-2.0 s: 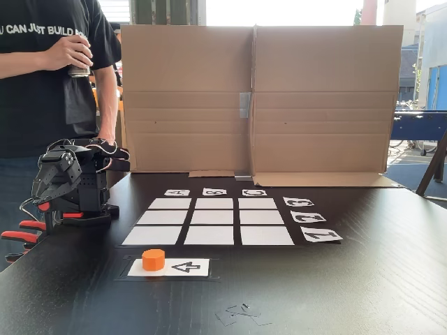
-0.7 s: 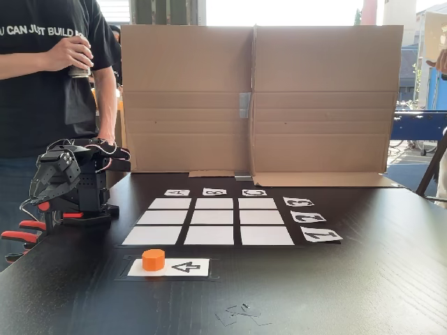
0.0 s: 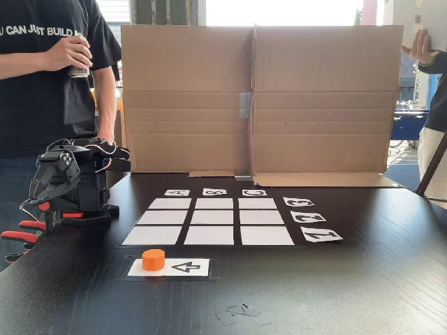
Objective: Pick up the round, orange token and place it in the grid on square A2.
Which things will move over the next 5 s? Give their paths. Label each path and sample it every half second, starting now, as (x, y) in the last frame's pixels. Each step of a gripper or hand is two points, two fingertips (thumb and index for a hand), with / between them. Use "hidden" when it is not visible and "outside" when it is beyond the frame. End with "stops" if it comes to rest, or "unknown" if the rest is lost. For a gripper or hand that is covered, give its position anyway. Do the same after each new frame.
human hand on the right: (94, 151)/(98, 162) (91, 156)/(95, 166) (90, 158)/(94, 168) (89, 158)/(93, 169) (88, 161)/(92, 170) (85, 169)/(92, 172) stops
second person's hand: (402, 47)/(420, 30) (415, 32)/(431, 16) (418, 26)/(434, 9) stops
gripper: (30, 204)/(30, 204) (33, 187)/(26, 178) (44, 170)/(29, 154) (76, 173)/(67, 160) (104, 190)/(102, 184) (126, 207)/(132, 207) (136, 221)/(146, 227) (138, 238)/(148, 249) (143, 247)/(155, 261) (146, 253)/(158, 268) (146, 257)/(150, 262)

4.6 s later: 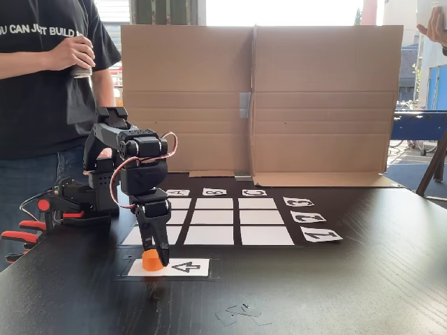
orange token: (153, 260) (145, 255) (136, 250) (134, 213) (138, 190) (155, 181) (171, 179) (170, 187) (162, 200) (156, 212) (155, 214)
gripper: (146, 254)/(158, 269) (146, 257)/(150, 263) (134, 259)/(137, 264) (128, 217)/(135, 216) (131, 196)/(143, 193) (144, 188)/(156, 185) (171, 184)/(180, 181) (165, 194)/(172, 191) (155, 209)/(161, 206) (153, 219)/(158, 216) (149, 224)/(161, 218)

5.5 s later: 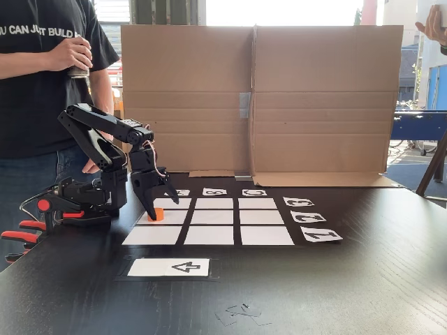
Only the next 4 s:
human hand on the right: (82, 172)/(90, 173) (83, 171)/(90, 173) (83, 171)/(91, 172) (87, 163)/(93, 169) (91, 154)/(97, 165) stops
second person's hand: (416, 23)/(432, 6) (415, 23)/(431, 6) (414, 24)/(430, 6) (412, 24)/(428, 7) (410, 27)/(426, 9) (407, 34)/(423, 18) (404, 41)/(420, 24) (408, 44)/(424, 29) (415, 42)/(429, 38)
gripper: (156, 220)/(174, 212) (195, 167)/(216, 148) (150, 104)/(161, 71) (54, 101)/(54, 100) (29, 169)/(29, 169) (31, 192)/(30, 192) (34, 201)/(34, 200) stops

